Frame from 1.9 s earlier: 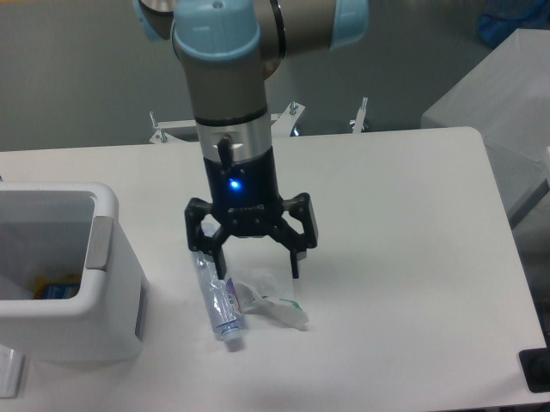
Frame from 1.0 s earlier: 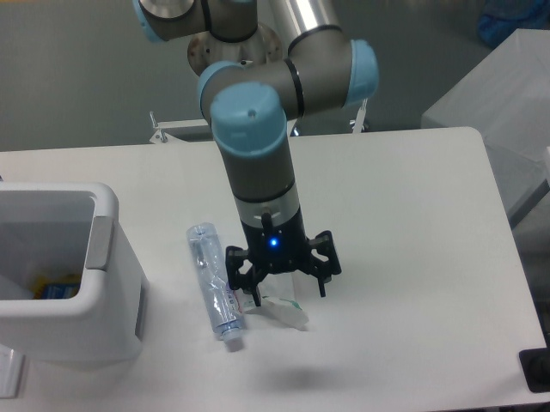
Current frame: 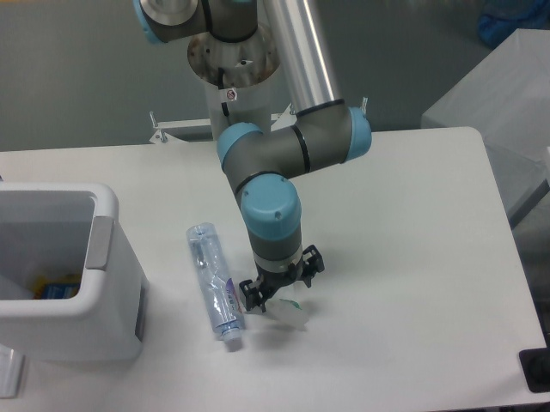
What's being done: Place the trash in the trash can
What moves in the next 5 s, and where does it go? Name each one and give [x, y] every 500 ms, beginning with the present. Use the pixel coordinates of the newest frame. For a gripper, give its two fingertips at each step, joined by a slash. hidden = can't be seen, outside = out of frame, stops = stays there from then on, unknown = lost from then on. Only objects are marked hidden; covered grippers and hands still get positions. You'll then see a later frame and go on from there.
crumpled white plastic wrapper: [273, 300] [276, 303] [287, 314] [298, 324] [275, 311] [142, 264] [50, 254] [24, 272] [41, 286] [52, 286] [54, 286]
gripper: [305, 285]/[264, 308] [306, 293]/[270, 313] [287, 307]/[279, 311] [293, 318]/[293, 318] [273, 300]/[273, 300] [140, 248]/[140, 248] outside outside [29, 252]/outside [164, 255]/[96, 251] [242, 279]/[184, 285]

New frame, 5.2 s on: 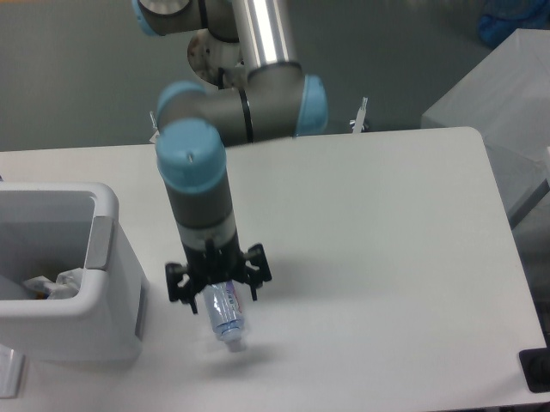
clear plastic bottle: [216, 284] [216, 284] [216, 284] [216, 284] [217, 284] [221, 283] [234, 285] [245, 283] [188, 256] [75, 226] [30, 230]
gripper: [254, 295]/[200, 308] [258, 320]/[211, 338] [260, 326]/[214, 343] [258, 332]/[218, 347] [252, 334]/[226, 344] [249, 336]/[229, 344] [275, 335]/[253, 345] [301, 328]/[272, 338] [237, 288]/[197, 293] [99, 249]/[52, 247] [10, 270]/outside

